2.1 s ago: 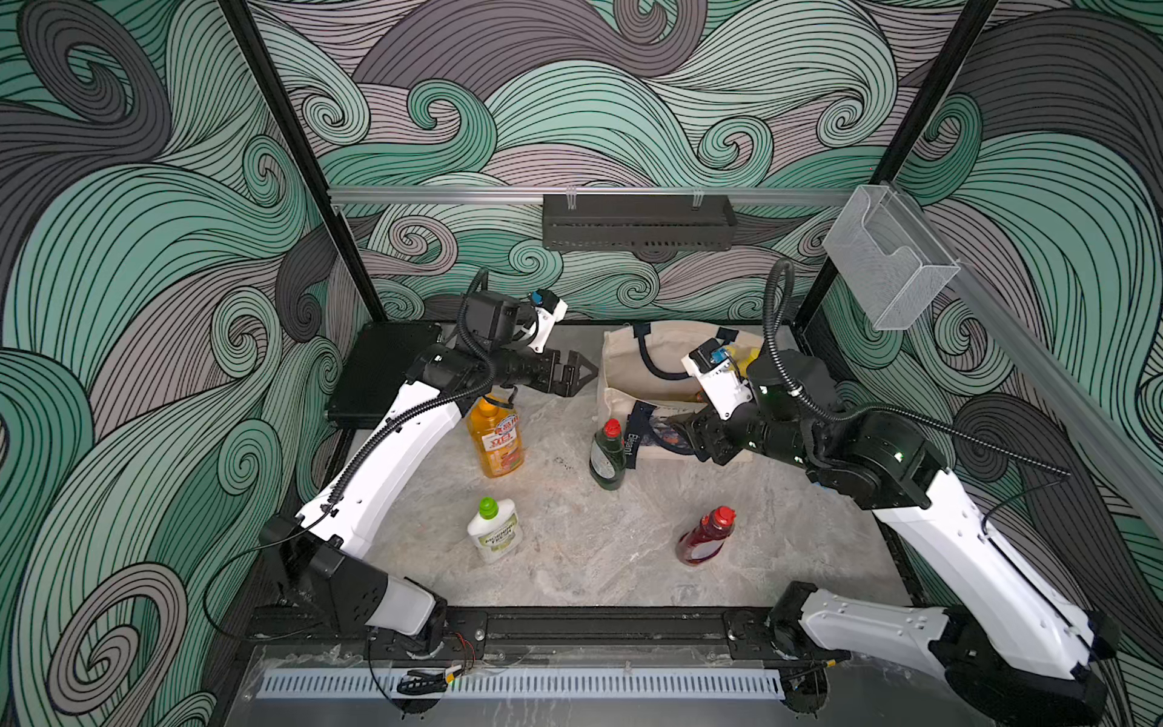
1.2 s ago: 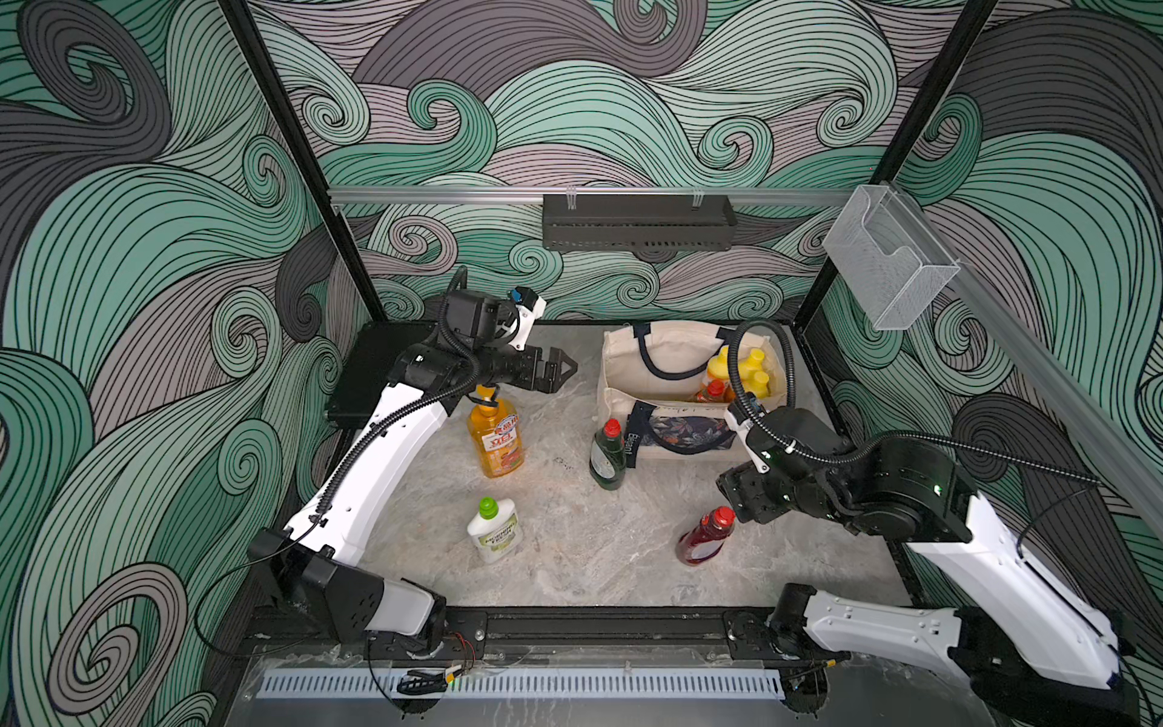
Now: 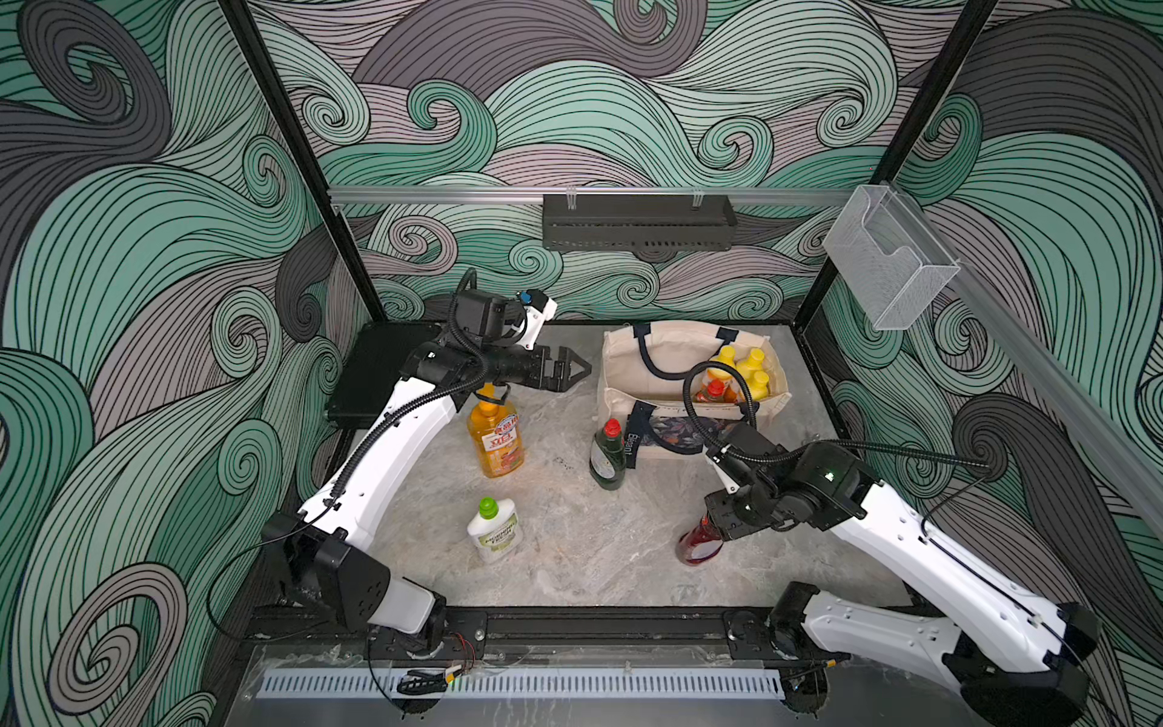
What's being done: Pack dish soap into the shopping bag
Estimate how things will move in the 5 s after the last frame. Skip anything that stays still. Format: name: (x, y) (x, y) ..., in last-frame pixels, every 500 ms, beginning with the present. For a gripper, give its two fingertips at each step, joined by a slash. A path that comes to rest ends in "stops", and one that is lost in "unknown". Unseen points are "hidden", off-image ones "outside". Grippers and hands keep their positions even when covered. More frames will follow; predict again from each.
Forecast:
red dish soap bottle: (703, 538) (703, 538) (703, 538) (691, 527) (668, 507) (649, 498) stops
right gripper: (709, 507)/(723, 531) (710, 509)/(725, 531) (714, 511)/(725, 529) (699, 497)/(710, 515) (673, 476)/(684, 494) (651, 467)/(662, 485) (644, 469)/(664, 493) (650, 482)/(671, 508) (646, 480)/(666, 506) (641, 477)/(662, 495) (637, 473)/(659, 489)

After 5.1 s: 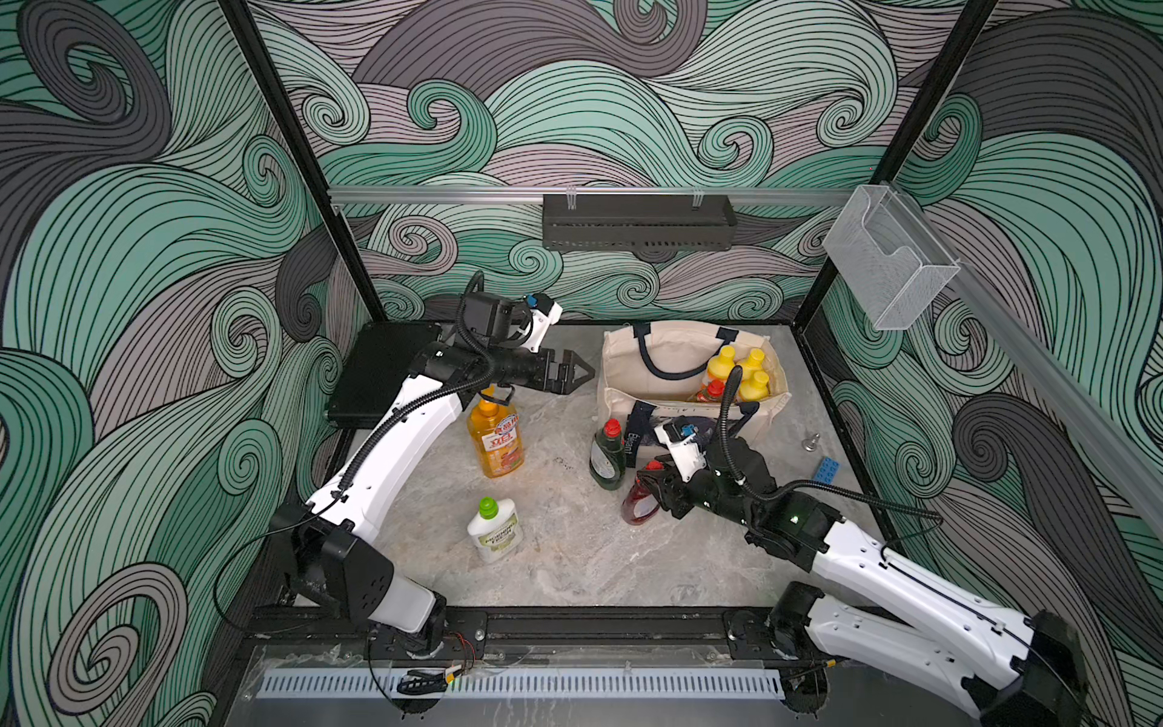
red dish soap bottle: (643, 496) (643, 496) (643, 496) (643, 496) (643, 496) (643, 496) (653, 498) (656, 477) (657, 445) (666, 416) (667, 385)
left gripper: (596, 371)/(596, 374) (596, 371)/(596, 374) (596, 371)/(596, 374) (598, 371)/(598, 376) (598, 372)/(598, 376) (598, 373)/(598, 376) (601, 375)/(601, 379) (610, 381)/(610, 384) (616, 382)/(616, 385) stops
right gripper: (636, 473)/(658, 489) (640, 471)/(660, 489) (643, 474)/(663, 489) (640, 474)/(661, 483) (638, 471)/(658, 479) (639, 472)/(656, 478) (647, 471)/(665, 478) (647, 450)/(665, 456) (647, 418)/(665, 423) (651, 386)/(671, 391) (655, 351)/(675, 358)

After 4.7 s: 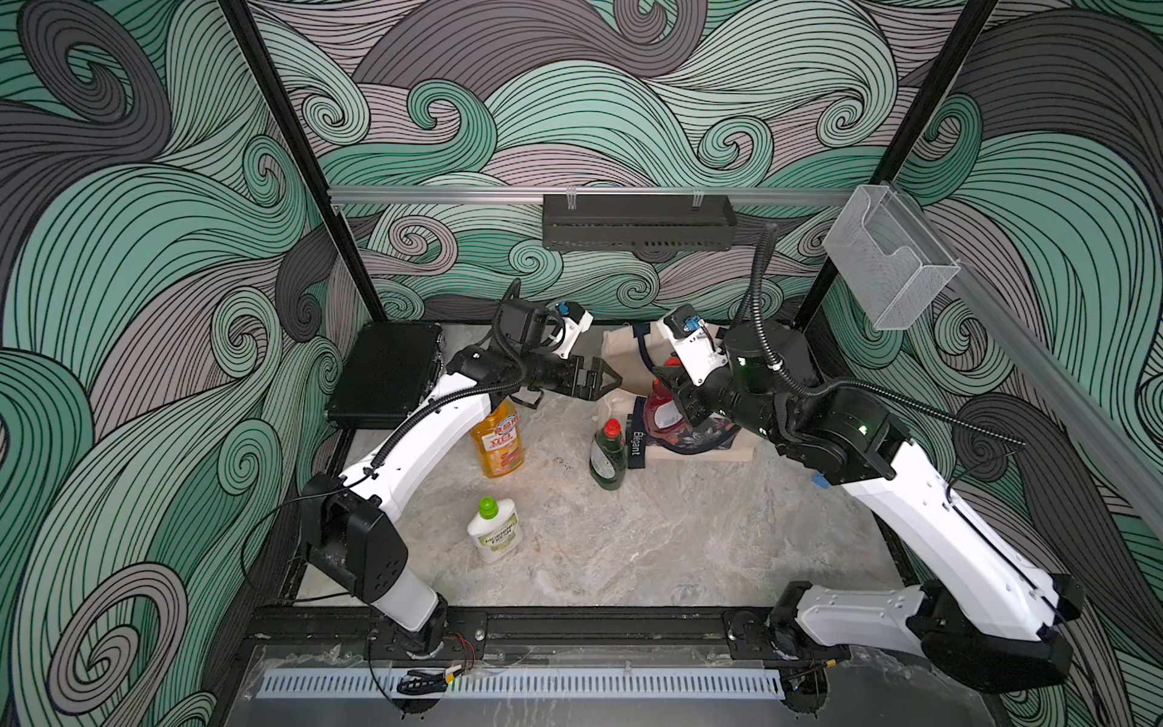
red dish soap bottle: (671, 403) (665, 373) (681, 358) (684, 355) (682, 356) (681, 362) (681, 370) (681, 378) (679, 385) stops
right gripper: (654, 371)/(674, 376) (656, 338)/(676, 345) (673, 319)/(690, 331) (679, 316)/(695, 329) (679, 319)/(696, 330) (680, 326)/(696, 337) (681, 333)/(696, 344) (679, 344)/(696, 355) (678, 352)/(695, 362) (680, 352)/(697, 367) (683, 342)/(701, 365)

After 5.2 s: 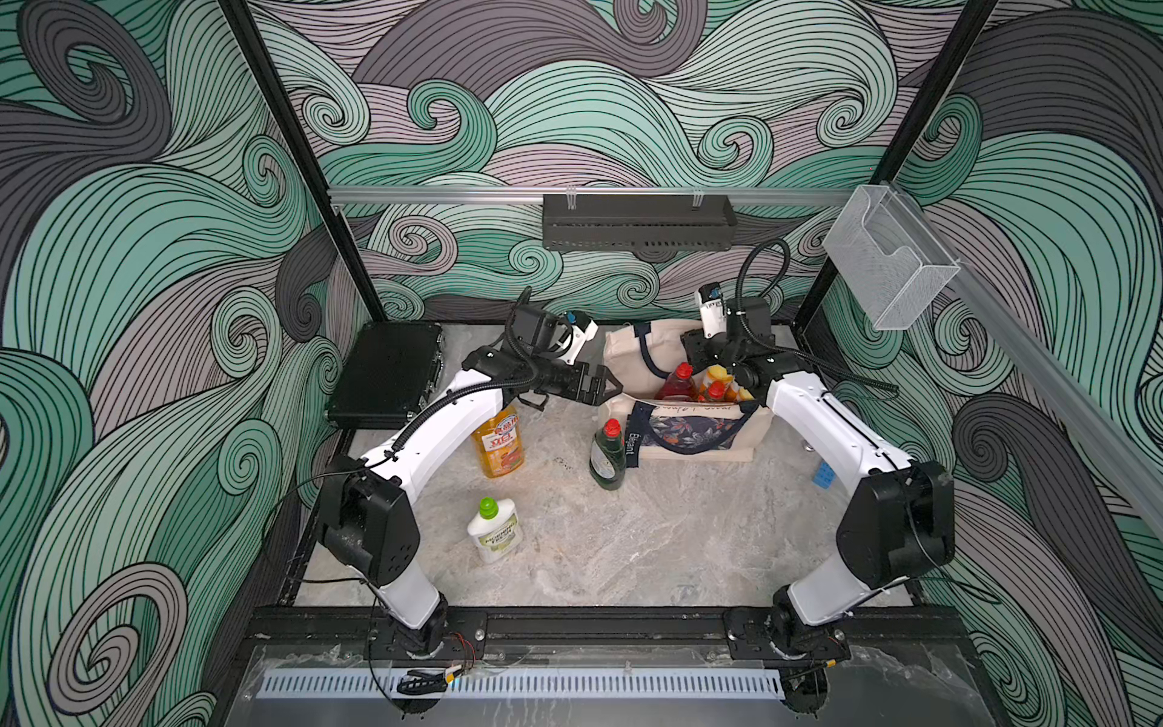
left gripper: (623, 387)/(623, 391) (620, 380)/(620, 383) (589, 362)/(589, 365) stops
right gripper: (683, 340)/(701, 363) (691, 333)/(707, 362) (671, 373)/(687, 398) (651, 425)/(671, 453) (622, 453)/(643, 473) (611, 443)/(632, 463) (607, 442)/(629, 460) (603, 440)/(625, 457) (599, 438)/(621, 453) (592, 435)/(615, 448) (591, 434)/(613, 444)

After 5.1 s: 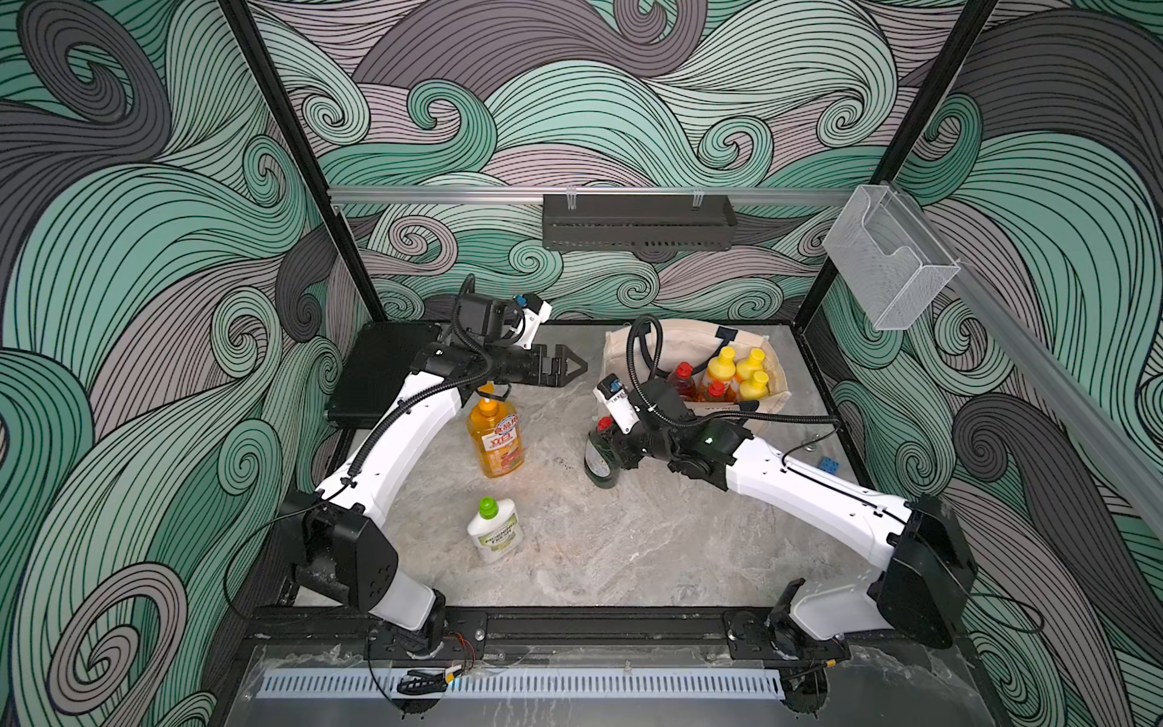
green dish soap bottle: (602, 454) (609, 457) (623, 453) (633, 433) (648, 414) (627, 451) (593, 461) (580, 463) (580, 463) (580, 463) (589, 473)
left gripper: (589, 363)/(589, 369) (589, 363)/(589, 369) (591, 365)/(591, 370) (599, 369)/(599, 373) (610, 375)/(610, 379) (612, 376)/(612, 380) (608, 374)/(608, 378) (589, 364)/(589, 368) (563, 350)/(563, 354) (550, 344)/(550, 348) (547, 342)/(547, 345)
right gripper: (591, 434)/(612, 443) (599, 436)/(620, 444) (612, 429)/(633, 437) (627, 404)/(645, 413) (651, 373)/(663, 385) (665, 367)/(680, 383) (656, 408)/(672, 431) (621, 447)/(640, 469) (576, 479)/(597, 496) (548, 463)/(570, 480) (564, 469)/(583, 485)

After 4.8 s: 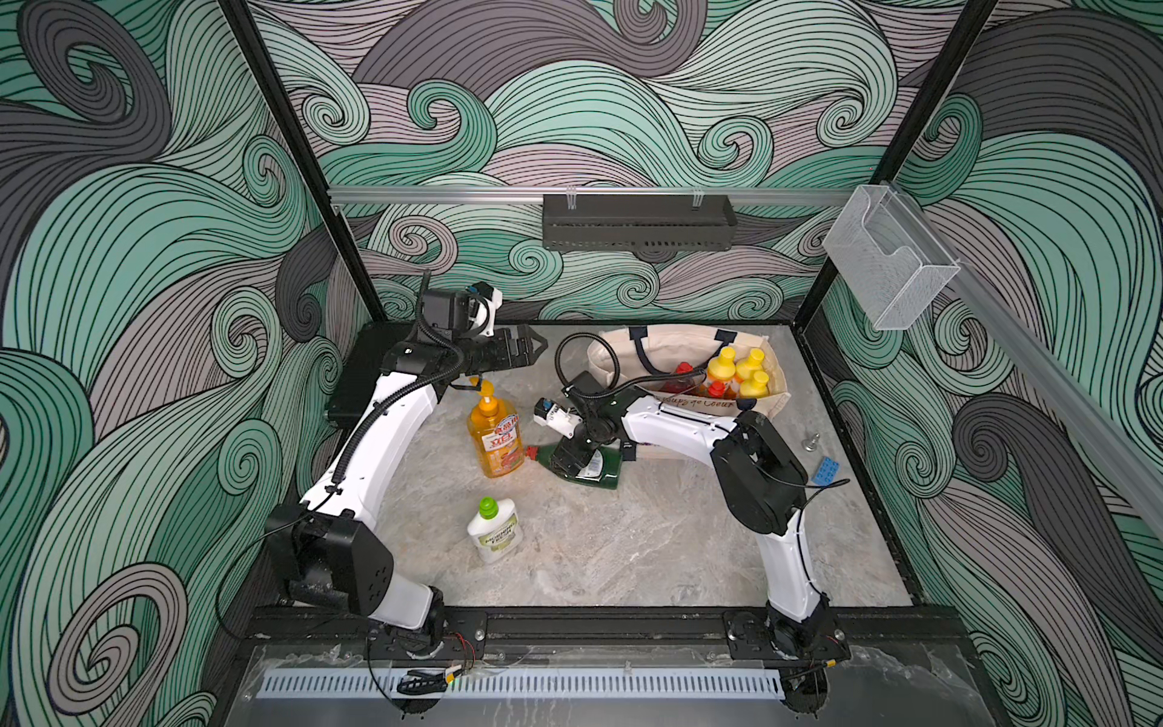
green dish soap bottle: (578, 463) (605, 487) (617, 495) (618, 494) (618, 494) (618, 495) (619, 497) (618, 493) (636, 493) (656, 494) (674, 501)
left gripper: (547, 342)/(547, 345) (547, 342)/(547, 345) (538, 338)/(538, 342) (522, 331)/(522, 336) (513, 327)/(513, 333) (512, 327)/(512, 333) (512, 327)/(512, 333) (512, 327)/(512, 333) (533, 332)/(533, 336) (564, 344)/(564, 348) (596, 364)/(596, 368)
right gripper: (551, 462)/(571, 478) (583, 481)/(602, 496) (575, 483)/(593, 499) (560, 485)/(580, 499) (557, 487)/(578, 500) (555, 484)/(576, 496) (556, 480)/(576, 492) (561, 467)/(579, 480) (602, 466)/(621, 477) (640, 469)/(658, 479) (661, 475)/(679, 486)

